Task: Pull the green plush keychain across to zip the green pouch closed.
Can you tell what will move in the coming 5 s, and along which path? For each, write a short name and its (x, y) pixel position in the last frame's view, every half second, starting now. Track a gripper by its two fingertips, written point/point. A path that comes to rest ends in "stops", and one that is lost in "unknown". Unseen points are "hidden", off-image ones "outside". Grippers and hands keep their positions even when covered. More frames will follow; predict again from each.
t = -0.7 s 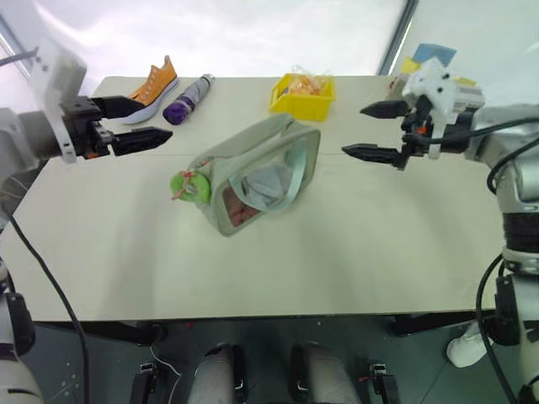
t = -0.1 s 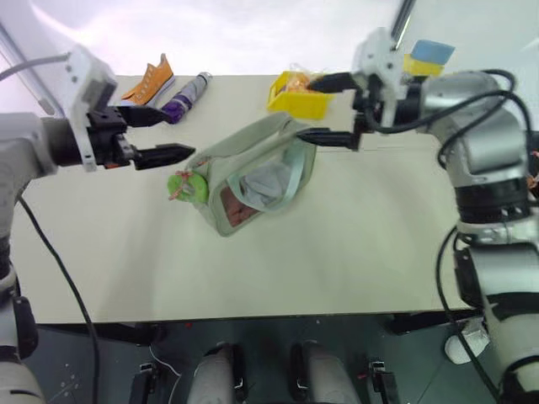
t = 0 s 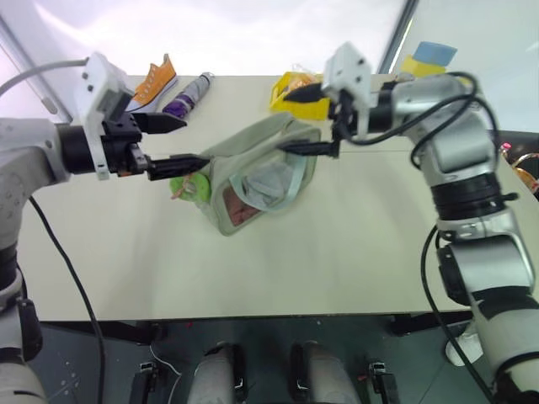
green zippered pouch: (257, 173) (257, 171) (260, 171) (268, 170) (275, 167) (275, 170) (273, 171) (270, 170) (267, 170) stops
green plush keychain: (190, 187) (194, 179) (195, 172) (197, 157) (203, 145) (203, 148) (202, 150) (212, 138) (221, 125) (241, 127) (251, 126)
left gripper: (188, 124)/(211, 161) (177, 130)/(205, 167) (171, 128)/(201, 164) (174, 121)/(203, 157) (171, 125)/(201, 158) (159, 128)/(189, 155) (163, 132)/(192, 151) (187, 124)/(205, 138) (210, 117)/(217, 125) (224, 125)/(230, 138) (201, 134)/(216, 166)
right gripper: (283, 98)/(276, 147) (282, 125)/(277, 149) (280, 142)/(276, 152) (281, 144)/(276, 154) (295, 137)/(288, 156) (311, 136)/(303, 163) (317, 157)/(310, 167) (313, 155)/(307, 165) (309, 153)/(304, 163) (303, 151)/(298, 161) (304, 149)/(299, 159)

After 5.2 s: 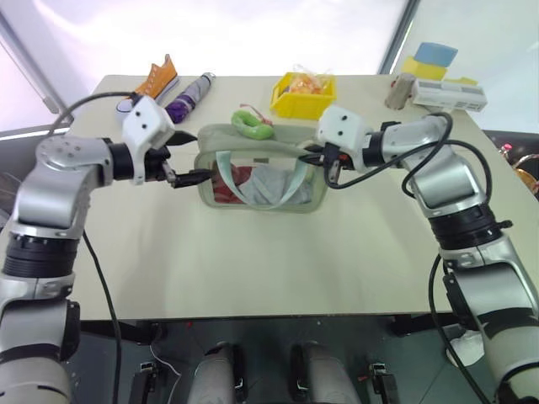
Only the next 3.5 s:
green zippered pouch: (263, 168) (263, 168) (269, 168) (271, 167) (272, 165) (275, 168) stops
green plush keychain: (253, 125) (253, 125) (254, 125) (281, 110) (307, 96) (382, 126) hidden (345, 188)
left gripper: (198, 138)/(215, 173) (203, 151)/(210, 157) (205, 151)/(211, 157) (207, 151)/(214, 157) (209, 150)/(216, 156) (211, 159)/(218, 165) (211, 160)/(217, 166) (188, 139)/(212, 170)
right gripper: (303, 148)/(297, 158) (304, 148)/(299, 158) (260, 107)/(252, 134) (284, 100)/(277, 119) (308, 93)/(302, 104) (379, 130)/(376, 137) (339, 173)/(334, 180) (369, 123)/(344, 156)

